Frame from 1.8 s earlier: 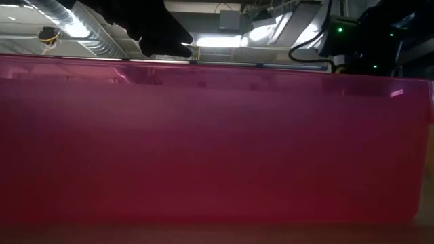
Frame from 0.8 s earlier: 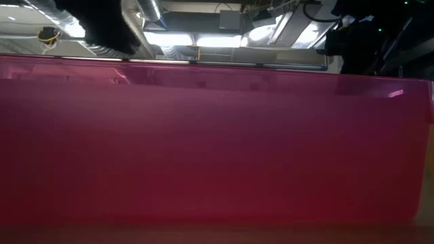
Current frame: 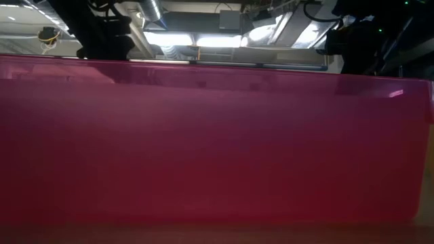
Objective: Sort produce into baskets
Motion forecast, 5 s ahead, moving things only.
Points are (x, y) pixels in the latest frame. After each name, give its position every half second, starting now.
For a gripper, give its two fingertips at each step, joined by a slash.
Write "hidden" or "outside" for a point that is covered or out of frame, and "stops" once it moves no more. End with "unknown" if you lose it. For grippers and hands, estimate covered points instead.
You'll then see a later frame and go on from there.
robot's left gripper: (121, 80)/(130, 82) (118, 92)/(130, 92) (118, 107)/(130, 110) (120, 124)/(133, 129) (120, 130)/(135, 134) (120, 142)/(136, 144) (128, 145)/(142, 147) (139, 129)/(152, 131) (130, 126)/(135, 131) (126, 129)/(139, 131) (123, 146)/(132, 150)

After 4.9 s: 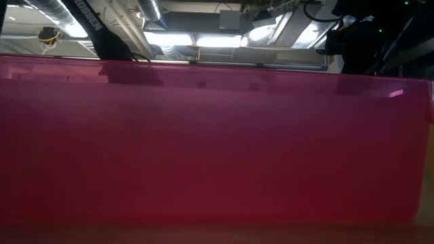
orange round fruit: hidden hidden hidden (182, 65) (196, 33) (210, 26) (217, 17) (219, 12) (219, 11) (219, 11) (240, 24)
robot's left gripper: (123, 144)/(133, 148) (125, 146)/(131, 149) (144, 111)/(150, 112) (176, 73)/(181, 69) (199, 37)/(202, 28) (214, 34)/(216, 24) (221, 23)/(224, 11) (222, 20)/(224, 7) (224, 14)/(226, 0) (224, 17)/(226, 1) (211, 24)/(212, 6)
robot's right gripper: (336, 91)/(338, 102) (337, 92)/(338, 102) (337, 91)/(338, 102) (319, 78)/(321, 91) (281, 33)/(278, 57) (255, 4)/(247, 33) outside/(233, 15) outside/(229, 8) outside/(215, 11) outside/(216, 7) outside/(219, 12)

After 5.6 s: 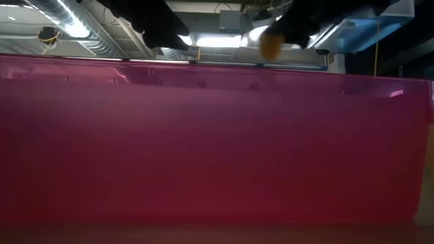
robot's left gripper: (188, 47)/(188, 34) (188, 47)/(188, 34) (189, 46)/(189, 32) (192, 42)/(192, 27) (192, 41)/(193, 26) (192, 41)/(193, 26) (193, 41)/(193, 26) (190, 41)/(191, 27) (172, 48)/(178, 42) (179, 88)/(187, 88) (191, 115)/(199, 115)
robot's right gripper: (267, 31)/(267, 38) (321, 73)/(322, 76) (346, 107)/(350, 108) (357, 130)/(361, 129) (362, 139)/(366, 138) (359, 145)/(363, 144) (357, 145)/(363, 142) (327, 100)/(336, 103) (287, 56)/(292, 68) (283, 58)/(287, 69) (283, 63)/(286, 73)

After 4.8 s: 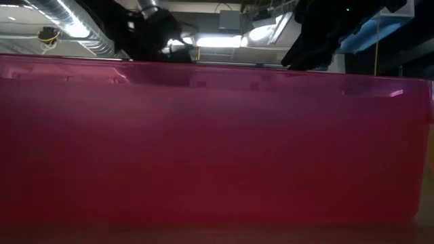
yellow fruit: hidden hidden hidden hidden hidden hidden hidden hidden hidden (223, 43) (227, 29)
robot's left gripper: (187, 109)/(196, 108) (198, 118)/(206, 119) (202, 121)/(209, 121) (199, 138)/(206, 139) (191, 152)/(199, 155) (192, 153)/(198, 155) (193, 153)/(199, 155) (195, 139)/(200, 141) (208, 98)/(212, 97) (231, 50)/(231, 52) (231, 38)/(232, 44)
robot's right gripper: (283, 62)/(286, 73) (283, 63)/(286, 73) (283, 63)/(286, 73) (284, 64)/(287, 74) (284, 64)/(287, 74) (284, 65)/(287, 74) (284, 65)/(287, 74) (284, 65)/(286, 74) (283, 64)/(286, 73) (256, 26)/(261, 48) (232, 8)/(237, 36)

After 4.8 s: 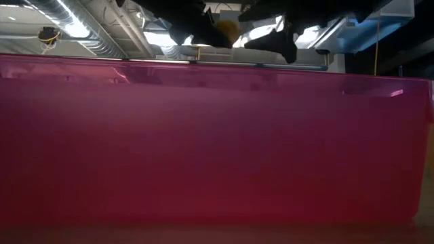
yellow fruit: (226, 33) (230, 23) (231, 20) (232, 20) hidden hidden hidden hidden hidden hidden hidden
robot's left gripper: (231, 40)/(232, 46) (233, 33)/(234, 38) (236, 26)/(237, 31) (235, 27)/(237, 31) (228, 22)/(231, 27) (204, 21)/(205, 21) (198, 34)/(199, 32) (198, 35)/(200, 32) (201, 51)/(205, 47) (199, 58)/(201, 51) (200, 56)/(203, 50)
robot's right gripper: (239, 17)/(244, 43) (228, 12)/(234, 38) (219, 7)/(225, 39) (220, 14)/(223, 31) (224, 12)/(227, 27) (259, 21)/(260, 35) (319, 79)/(321, 86) (365, 97)/(367, 102) (376, 104)/(380, 107) (380, 125)/(384, 126) (383, 140)/(389, 141)

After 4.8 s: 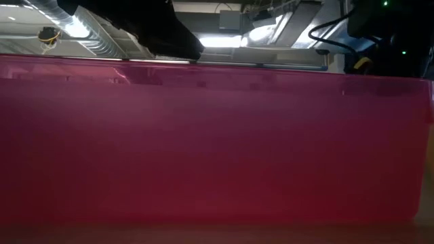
robot's left gripper: (200, 56)/(203, 49) (200, 56)/(203, 49) (200, 51)/(203, 44) (162, 54)/(171, 52) (146, 76)/(158, 79) (116, 101)/(131, 106) (100, 110)/(111, 120) (96, 118)/(104, 129) (90, 129)/(97, 140) (87, 138)/(91, 150) (87, 140)/(89, 147)
robot's right gripper: (379, 133)/(384, 134) (384, 146)/(391, 145) (360, 113)/(371, 115) (310, 72)/(320, 79) (302, 73)/(311, 80) stops

